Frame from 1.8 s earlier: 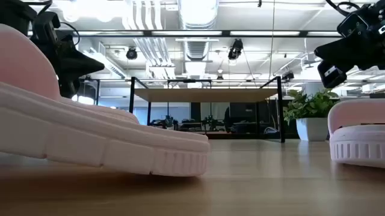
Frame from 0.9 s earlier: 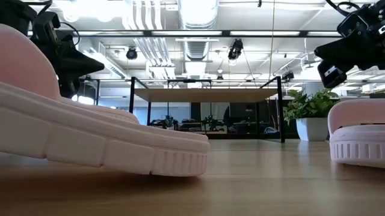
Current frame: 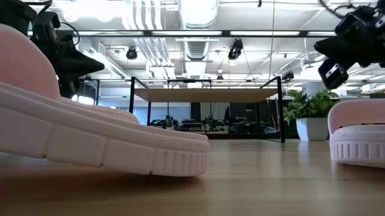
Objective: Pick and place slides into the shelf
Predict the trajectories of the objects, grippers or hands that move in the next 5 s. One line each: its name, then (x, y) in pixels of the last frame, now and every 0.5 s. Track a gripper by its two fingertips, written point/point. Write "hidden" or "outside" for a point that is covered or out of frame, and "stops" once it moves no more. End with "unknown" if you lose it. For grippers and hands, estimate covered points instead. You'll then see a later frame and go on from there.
robot's right gripper: (315, 47)/(315, 47) (301, 33)/(301, 33) (305, 1)/(304, 1) outside (308, 17)/(308, 17) outside outside outside outside outside (338, 33)/(338, 33)

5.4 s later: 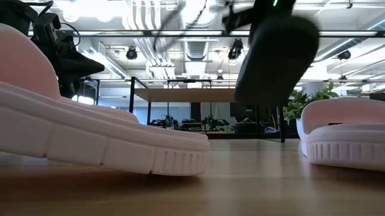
black slide sandal: (276, 61) (263, 110) (264, 119) (267, 127) (268, 131) (268, 131) (268, 131) (266, 131) (259, 131) stops
robot's left gripper: (101, 78)/(101, 78) (101, 78)/(101, 78) (101, 78)/(101, 78) (101, 79)/(101, 79) (101, 79)/(101, 78) (101, 79)/(101, 79) (101, 79)/(101, 79) (101, 79)/(101, 79) (101, 79)/(101, 79) (102, 78)/(102, 78) (97, 23)/(97, 23)
robot's right gripper: (261, 84)/(261, 84) (248, 114)/(248, 113) (255, 119)/(255, 118) (259, 122)/(258, 116) (269, 112)/(267, 105) (293, 87)/(295, 87) (295, 119)/(296, 119) (282, 133)/(282, 133) (265, 122)/(265, 122) (230, 63)/(231, 63) (216, 36)/(216, 36)

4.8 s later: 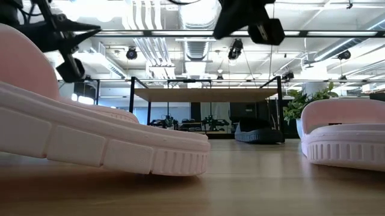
robot's left gripper: (101, 39)/(101, 39) outside (101, 0)/(101, 0) outside outside outside outside outside outside outside outside
robot's right gripper: (216, 37)/(216, 37) (215, 36)/(215, 36) (220, 37)/(220, 37) (220, 40)/(220, 40) (221, 41)/(222, 41) (253, 56)/(253, 56) (252, 57)/(252, 57) (257, 62)/(257, 62) (257, 62)/(257, 62) (261, 64)/(261, 64) (257, 31)/(257, 32)

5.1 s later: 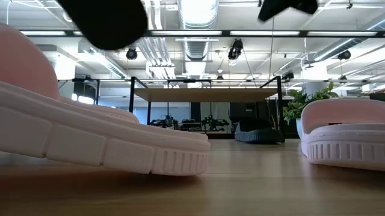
black slide sandal: (102, 12) (174, 61) (191, 108) (195, 119) (199, 127) (203, 132) (206, 132) (209, 132) (211, 132) (212, 132) (218, 131)
robot's left gripper: (102, 10)/(102, 10) (190, 70)/(190, 70) (200, 108)/(202, 112) (163, 79)/(170, 77) (169, 116)/(170, 116) (200, 127)/(201, 128) (206, 105)/(207, 105) (136, 109)/(136, 109) (98, 92)/(98, 91) (78, 87)/(78, 87) (64, 106)/(63, 105)
robot's right gripper: (261, 20)/(261, 21) (292, 18)/(292, 18) (292, 27)/(292, 27) (292, 28)/(293, 28) (292, 28)/(292, 28) (293, 28)/(293, 28) (297, 30)/(297, 30) (266, 55)/(266, 56) (205, 112)/(205, 112) (188, 143)/(188, 143) (200, 144)/(200, 144)

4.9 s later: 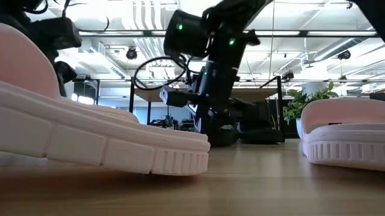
robot's left gripper: (65, 103)/(64, 103) (69, 107)/(68, 107) (66, 98)/(66, 98) (57, 87)/(56, 87) (62, 69)/(61, 68) (74, 30)/(71, 26) (73, 31)/(70, 26) (31, 74)/(27, 71) (30, 75)/(27, 72) outside outside
robot's right gripper: (199, 144)/(199, 144) (219, 142)/(219, 142) (206, 104)/(206, 104) (325, 61)/(326, 61) outside outside/(381, 62) (360, 72)/(351, 73) (345, 72)/(343, 71) (348, 85)/(343, 81) (355, 86)/(344, 84) (350, 86)/(341, 83)

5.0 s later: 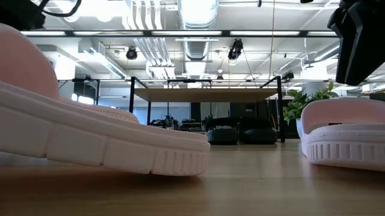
pink slide sandal: (349, 134) (349, 134) (349, 134) (349, 134) (349, 134) (348, 133) (345, 130) (270, 85) (199, 78) (186, 124) (187, 129)
pink slide sandal: (78, 121) (90, 118) (126, 128) stops
robot's left gripper: outside (57, 108)/(53, 108) (81, 93)/(78, 94) (69, 33)/(67, 30) (32, 79)/(28, 76) (18, 114)/(12, 112) (25, 89)/(20, 85) (15, 77)/(10, 73) (39, 72)/(36, 69) (34, 78)/(31, 75) (25, 87)/(22, 85)
robot's right gripper: (350, 86)/(341, 83) (352, 94)/(344, 90) (352, 95)/(345, 91) (355, 98)/(342, 93) (342, 110)/(331, 103) (346, 123)/(335, 114) (334, 124)/(329, 118) (261, 75)/(261, 75) (184, 87)/(184, 87) (186, 124)/(186, 124) (184, 123)/(189, 118)

